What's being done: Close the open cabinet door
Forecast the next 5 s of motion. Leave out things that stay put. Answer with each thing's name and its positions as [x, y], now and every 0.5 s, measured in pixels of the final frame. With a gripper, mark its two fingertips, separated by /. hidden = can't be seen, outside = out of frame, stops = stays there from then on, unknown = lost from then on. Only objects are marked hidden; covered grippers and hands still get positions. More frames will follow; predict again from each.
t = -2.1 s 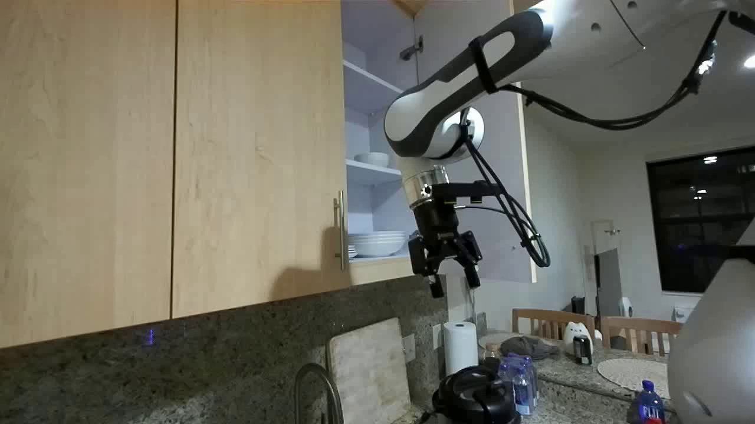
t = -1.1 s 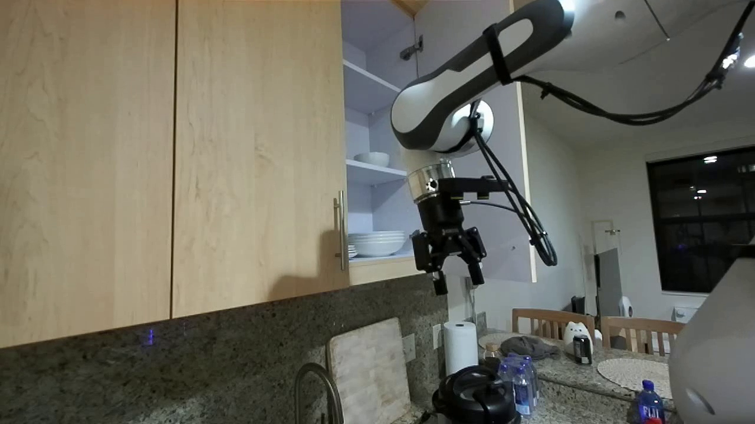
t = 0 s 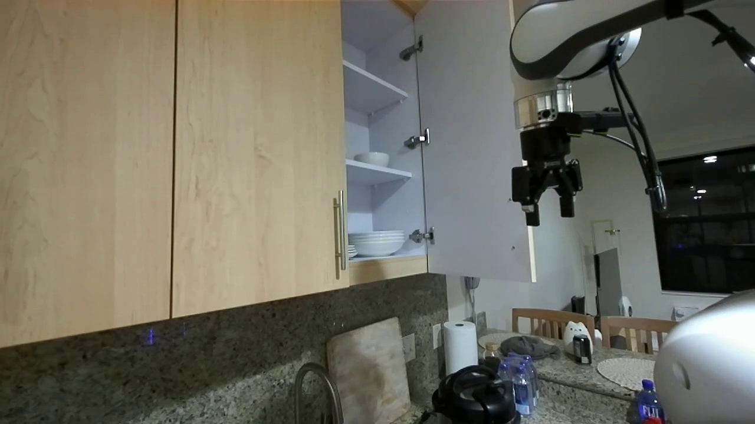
light wooden cabinet door: [472, 132] [472, 132] [472, 132] [472, 132] [472, 132] [472, 132] [471, 132] [468, 131] [465, 131] [457, 130] [435, 129]
gripper: [567, 217]/[535, 226] [566, 214]/[532, 223] [584, 191]/[544, 195] [585, 180]/[544, 187] [587, 181]/[545, 188] [597, 174]/[555, 181] [587, 170]/[546, 175] [581, 169]/[542, 173] [560, 167]/[525, 164] [527, 164]/[496, 157] [485, 161]/[456, 152]

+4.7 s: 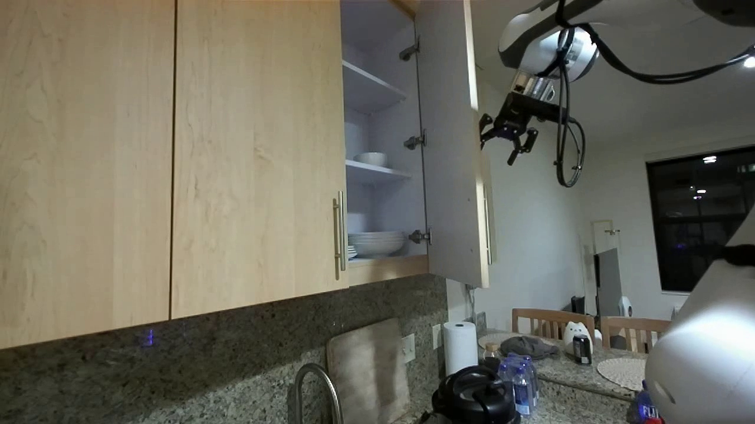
light wooden cabinet door: [449, 130] [422, 128] [405, 128] [396, 129] [390, 130] stops
gripper: [509, 164]/[479, 155] [459, 159]/[430, 150] [411, 165]/[383, 158] [393, 170]/[365, 164] [389, 168]/[361, 163] [395, 169]/[367, 166] [403, 172]/[375, 172] [410, 183]/[382, 185] [428, 196]/[399, 199] [450, 213]/[420, 218] [462, 222]/[434, 230]

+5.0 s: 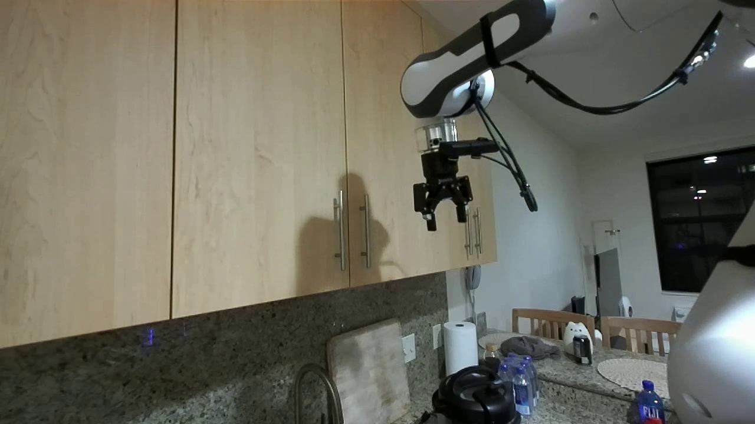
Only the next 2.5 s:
gripper: [462, 222]/[434, 230] [463, 235]/[435, 244] [469, 243]/[443, 252] [477, 253]/[451, 262] [486, 268]/[458, 274] [496, 275]/[468, 282]

